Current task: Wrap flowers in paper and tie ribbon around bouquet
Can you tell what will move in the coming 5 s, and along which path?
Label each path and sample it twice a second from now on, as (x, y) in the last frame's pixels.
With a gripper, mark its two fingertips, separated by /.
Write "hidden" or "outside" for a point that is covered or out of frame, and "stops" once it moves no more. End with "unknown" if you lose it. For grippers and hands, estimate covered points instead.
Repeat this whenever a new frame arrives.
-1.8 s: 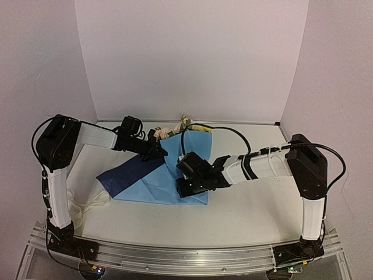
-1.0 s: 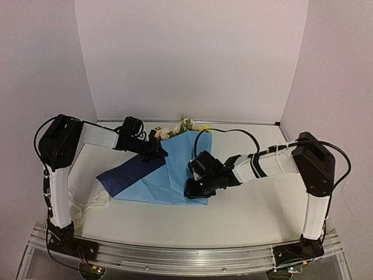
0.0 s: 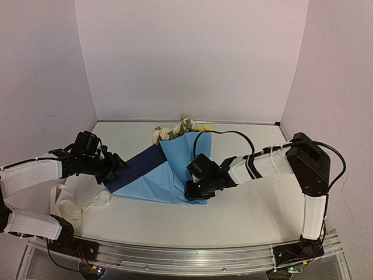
left gripper: (129, 167)/(119, 177) (126, 186)/(118, 197) (128, 194)/(124, 202) (126, 193)/(125, 195) (124, 188)/(122, 191) (127, 184)/(121, 191) (144, 181)/(137, 188) (164, 178)/(156, 184) (175, 176)/(168, 181) (177, 175)/(174, 177) (172, 179)/(170, 182)
right gripper: (185, 196)/(189, 200) (184, 197)/(188, 201) (183, 198)/(186, 201) (178, 195)/(182, 198) (177, 188)/(182, 191) (182, 187)/(187, 190) (183, 187)/(188, 190) (183, 187)/(188, 190) (183, 184)/(189, 188) (184, 180)/(191, 184) (187, 165)/(196, 169)

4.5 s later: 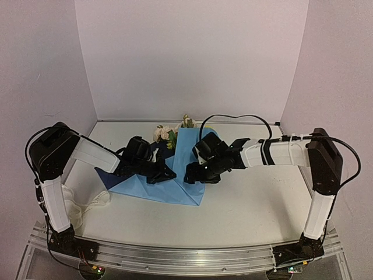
left gripper: (177, 175)/(174, 177) (172, 179)/(170, 182) (169, 183)/(167, 185) (169, 182)/(167, 185) (168, 181)/(166, 184) (166, 181)/(164, 184) (166, 182)/(164, 184) (166, 183)/(164, 185) stops
right gripper: (184, 180)/(191, 184) (187, 165)/(196, 169) (194, 149)/(204, 154) (210, 129)/(220, 140) (207, 133)/(214, 142) (209, 136)/(216, 148) (209, 134)/(216, 142) (207, 135)/(212, 142) (210, 141)/(213, 145) (213, 144)/(216, 147) (216, 142)/(221, 147)

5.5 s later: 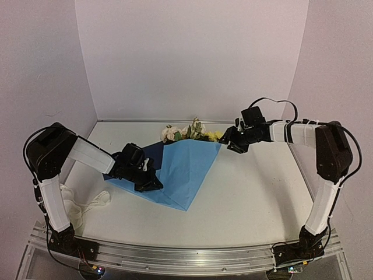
left gripper: (164, 186)/(162, 188) (164, 186)/(162, 189) (164, 187)/(162, 189) (163, 187)/(162, 189) (163, 186)/(161, 188) (162, 187)/(160, 190) (162, 188)/(161, 190) (158, 187)/(155, 191) (145, 188)/(141, 193) (132, 188)/(126, 195) (126, 185)/(122, 192)
right gripper: (219, 141)/(227, 148) (211, 157)/(219, 162) (203, 172)/(211, 177) (191, 181)/(199, 186) (179, 195)/(186, 199) (178, 200)/(185, 204) (180, 203)/(188, 207) (176, 198)/(184, 202) (170, 193)/(177, 196) (163, 188)/(170, 191) (158, 186)/(164, 188)

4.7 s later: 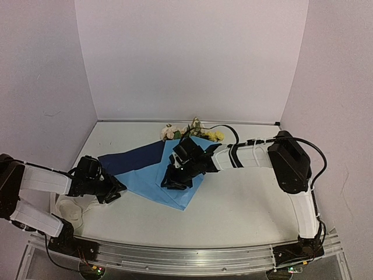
blue wrapping paper: (166, 169) (166, 169) (167, 169) (172, 165) (176, 164) (177, 165) (180, 166) (183, 168) stops
left gripper: (127, 188)/(121, 196) (126, 184)/(122, 190) (127, 181)/(125, 185) (138, 169)/(136, 172) (147, 163)/(145, 166) (151, 165)/(150, 168) (158, 167)/(157, 170) (170, 172)/(168, 175) (179, 176)/(178, 179) (187, 179)/(185, 182) (187, 180)/(186, 182)
right gripper: (161, 185)/(167, 188) (158, 187)/(164, 189) (159, 189)/(164, 191) (159, 190)/(165, 192) (159, 190)/(165, 192) (159, 187)/(165, 188) (172, 183)/(177, 185) (195, 185)/(207, 189) (199, 183)/(211, 188) (203, 180)/(213, 186) (202, 171)/(207, 174)

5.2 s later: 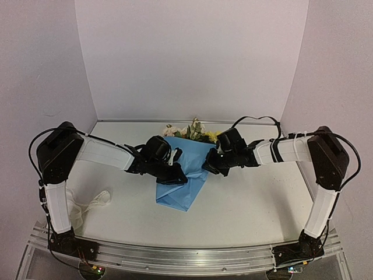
blue wrapping paper: (185, 169) (186, 169) (188, 169) (191, 169) (191, 169) (195, 169) (196, 169) (197, 169) (196, 171) (194, 176) (192, 180)
left gripper: (188, 180)/(186, 183) (186, 184)/(185, 187) (184, 189)/(183, 192) (186, 196)/(184, 198) (191, 166)/(188, 169) (196, 168)/(194, 171) (198, 171)/(195, 174) (198, 172)/(196, 175) (194, 179)/(191, 183) (184, 192)/(182, 195) (177, 204)/(175, 207)
right gripper: (202, 167)/(204, 169) (205, 166)/(207, 168) (208, 165)/(210, 168) (214, 169)/(216, 172) (214, 166)/(216, 168) (213, 164)/(216, 166) (213, 165)/(217, 168) (213, 168)/(219, 172) (213, 173)/(219, 177) (213, 180)/(217, 183) (213, 185)/(215, 187)

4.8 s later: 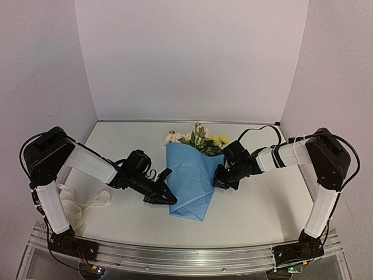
left gripper: (178, 201)/(175, 204) (177, 206)/(175, 210) (177, 206)/(174, 210) (177, 205)/(174, 209) (178, 194)/(176, 198) (178, 185)/(175, 190) (177, 177)/(174, 181) (175, 165)/(173, 169) (177, 155)/(174, 159) (180, 153)/(178, 156) (171, 155)/(170, 157)
right gripper: (213, 184)/(215, 187) (211, 185)/(214, 188) (206, 186)/(212, 188) (202, 188)/(211, 190) (203, 192)/(211, 194) (204, 194)/(212, 195) (203, 193)/(211, 195) (203, 193)/(210, 195) (202, 192)/(210, 194) (202, 192)/(210, 194) (207, 187)/(215, 188)

